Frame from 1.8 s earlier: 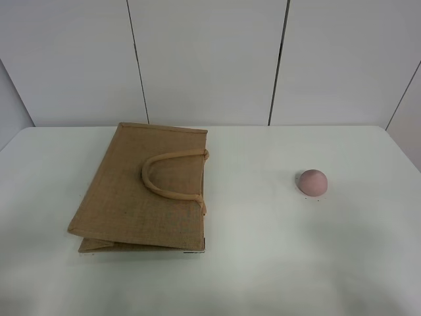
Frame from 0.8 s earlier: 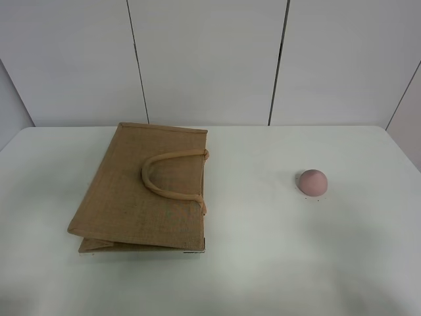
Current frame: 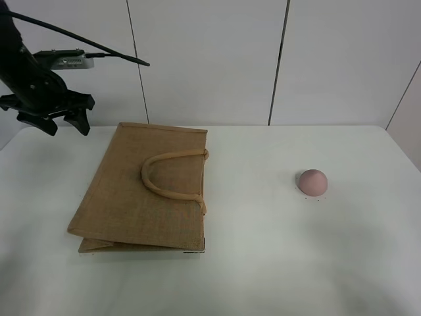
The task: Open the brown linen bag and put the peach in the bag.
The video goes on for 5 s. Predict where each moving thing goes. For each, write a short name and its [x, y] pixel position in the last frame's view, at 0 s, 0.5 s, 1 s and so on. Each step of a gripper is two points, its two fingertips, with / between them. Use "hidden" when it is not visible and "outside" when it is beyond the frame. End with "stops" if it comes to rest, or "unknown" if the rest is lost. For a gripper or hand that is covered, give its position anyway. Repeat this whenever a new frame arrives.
brown linen bag: [145, 190] [145, 190] [145, 190] [145, 190] [146, 190] [146, 192] [146, 190] [148, 182] [147, 170] [149, 166] [151, 165]
left gripper: [53, 136]/[86, 135] [91, 151]/[122, 151] [124, 165]/[152, 166] [135, 174]/[162, 175] [133, 179]/[158, 179] [140, 183]/[154, 184] [142, 163]/[147, 163] [132, 89]/[137, 91] [115, 52]/[120, 53] [111, 42]/[117, 43] [112, 40]/[118, 41]

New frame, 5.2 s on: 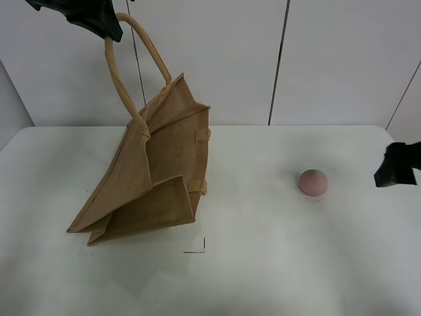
pink peach: [313, 182] [313, 182] [313, 182] [313, 182] [312, 178] [286, 116] [241, 128] [197, 141] [153, 153] [149, 166] [147, 171]
left gripper: [113, 40]/[119, 41] [113, 41]/[119, 42] [113, 41]/[119, 42] [113, 41]/[119, 42] [113, 41]/[119, 42] [113, 41]/[119, 42] [112, 38]/[118, 39] [110, 36]/[116, 37] stops
right gripper: [377, 186]/[420, 186] [326, 161]/[370, 160] [302, 177]/[341, 175] [296, 189]/[331, 187] [309, 182]/[312, 181] [282, 122]/[286, 120] [235, 133]/[240, 133] [189, 144]/[195, 146] [143, 155]/[149, 159] [140, 151]/[152, 161] [170, 146]/[192, 151]

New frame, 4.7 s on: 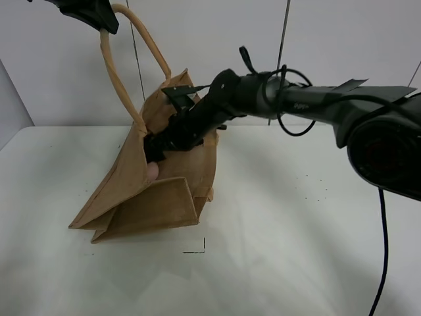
brown linen bag: [156, 165] [157, 165] [157, 165] [157, 165] [157, 165] [157, 165] [157, 165] [157, 165] [159, 168] [163, 175] [164, 184]
left gripper: [109, 33]/[115, 34] [109, 33]/[115, 34] [109, 33]/[115, 34] [109, 33]/[115, 34] [109, 33]/[115, 34] [109, 33]/[115, 34] [109, 33]/[115, 34] [109, 33]/[115, 34] [115, 42]/[122, 44] [128, 63]/[135, 65] [145, 114]/[162, 115]
right gripper: [139, 149]/[154, 163] [194, 143]/[221, 142] [257, 133]/[294, 128] [313, 126]/[353, 127] [343, 153]/[386, 154] [394, 239]/[420, 240] outside outside outside outside outside

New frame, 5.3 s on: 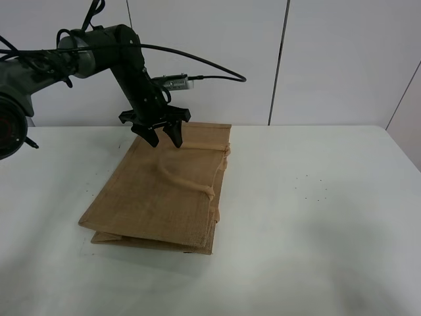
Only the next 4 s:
left gripper: [155, 147]/[179, 147] [130, 142]/[158, 145] [66, 140]/[95, 137] [34, 140]/[71, 137] outside outside outside outside outside

